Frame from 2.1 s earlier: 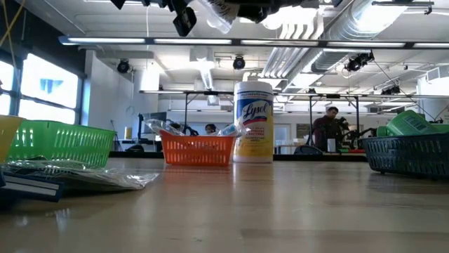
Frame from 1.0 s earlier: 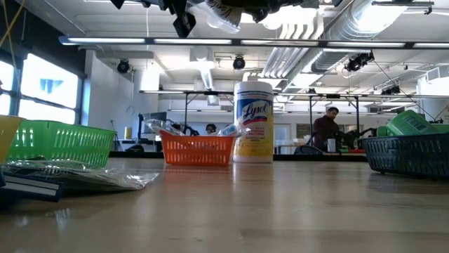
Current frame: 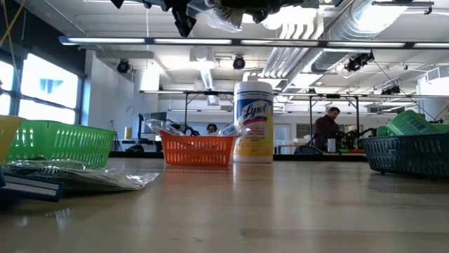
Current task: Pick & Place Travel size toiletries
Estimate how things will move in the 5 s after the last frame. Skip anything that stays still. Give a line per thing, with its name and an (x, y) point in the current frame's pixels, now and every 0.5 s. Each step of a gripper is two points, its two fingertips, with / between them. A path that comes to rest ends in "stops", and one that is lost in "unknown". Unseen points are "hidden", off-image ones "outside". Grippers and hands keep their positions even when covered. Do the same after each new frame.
clear plastic vanity kit packet: (216, 11) (229, 13) (283, 9) hidden hidden hidden hidden hidden hidden hidden hidden
robot's left gripper: (217, 4)/outside outside outside (192, 6)/outside (185, 16)/(182, 4) (187, 23)/(185, 12) stops
robot's right gripper: (224, 3)/(223, 5) (230, 7)/(229, 9) (278, 1)/(277, 5) (370, 25)/(368, 29) outside outside outside outside outside outside outside

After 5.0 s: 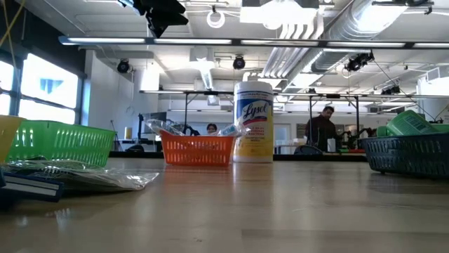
robot's left gripper: (187, 23)/(185, 13) (187, 23)/(185, 13) (187, 23)/(185, 13) (190, 29)/(188, 20) (169, 48)/(163, 35) (158, 34)/(153, 19) (167, 20)/(163, 0) outside (133, 73)/(127, 62) (116, 157)/(107, 164) (102, 181)/(94, 194)
robot's right gripper: outside outside (342, 8)/(341, 20) (316, 11)/(317, 14) (294, 33)/(294, 33) (284, 47)/(284, 47) (280, 46)/(280, 46) (278, 50)/(278, 50) stops

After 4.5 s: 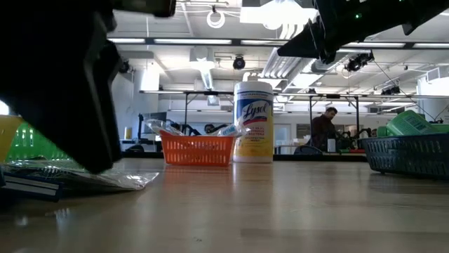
black oval brush in clear bag: (81, 176) (84, 177) (86, 178) (99, 139) (108, 79) (142, 60) (182, 52) (222, 79) (227, 82) (220, 88) (195, 86)
blue disposable razor: (22, 188) (15, 191) (7, 194) stops
robot's left gripper: (116, 157)/(107, 164) (102, 181)/(94, 194) (98, 190)/(98, 191) (133, 103)/(133, 103) (138, 30)/(138, 30) (147, 4)/(147, 4) outside (249, 32)/(249, 32) (236, 37)/(236, 37) (248, 68)/(248, 68) (205, 55)/(205, 55)
robot's right gripper: (278, 53)/(278, 53) (278, 53)/(278, 53) (277, 51)/(277, 51) (281, 62)/(281, 62) (282, 65)/(282, 65) (282, 65)/(282, 65) (282, 65)/(282, 65) (286, 73)/(286, 73) (287, 75)/(287, 75) (287, 75)/(287, 75) (285, 71)/(285, 71)

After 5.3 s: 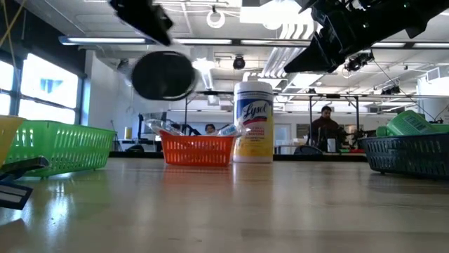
black oval brush in clear bag: (163, 77) (107, 63) (87, 82) (67, 100) (47, 112) (36, 119) (36, 120) (36, 123) (39, 135) stops
robot's left gripper: (171, 44)/(171, 44) (122, 32)/(122, 32) (104, 63)/(104, 63) (86, 68)/(86, 68) (77, 90)/(77, 90) (69, 106)/(69, 106) (69, 106)/(68, 106) (73, 107)/(67, 102) (101, 62)/(94, 51) (115, 56)/(109, 42) (99, 77)/(91, 62)

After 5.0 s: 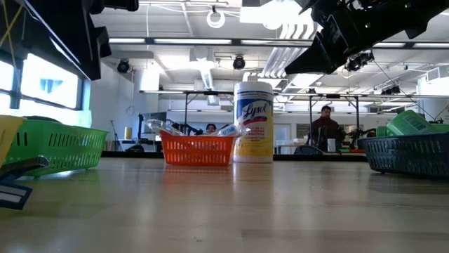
robot's left gripper: (99, 77)/(91, 62) (87, 117)/(78, 104) (4, 139)/outside outside outside outside outside outside outside outside outside

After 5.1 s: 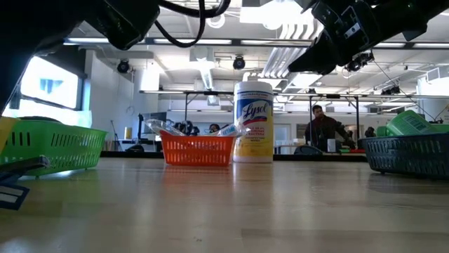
blue disposable razor: (6, 195) (6, 195) (10, 186) (87, 184) (145, 176) stops
blue disposable razor: hidden hidden hidden (106, 177) (190, 173) stops
black razor: (20, 167) (20, 167) (8, 164) stops
robot's left gripper: outside outside outside (114, 177)/(114, 177) (200, 163)/(200, 163) (196, 99)/(196, 99) (219, 79)/(219, 79) (239, 67)/(239, 67) (245, 63)/(245, 63) (242, 108)/(242, 108) (220, 102)/(220, 102)
robot's right gripper: (289, 70)/(289, 70) (290, 71)/(290, 71) (290, 71)/(290, 71) (290, 71)/(290, 71) (293, 72)/(293, 72) (295, 76)/(295, 76) (297, 74)/(297, 74) stops

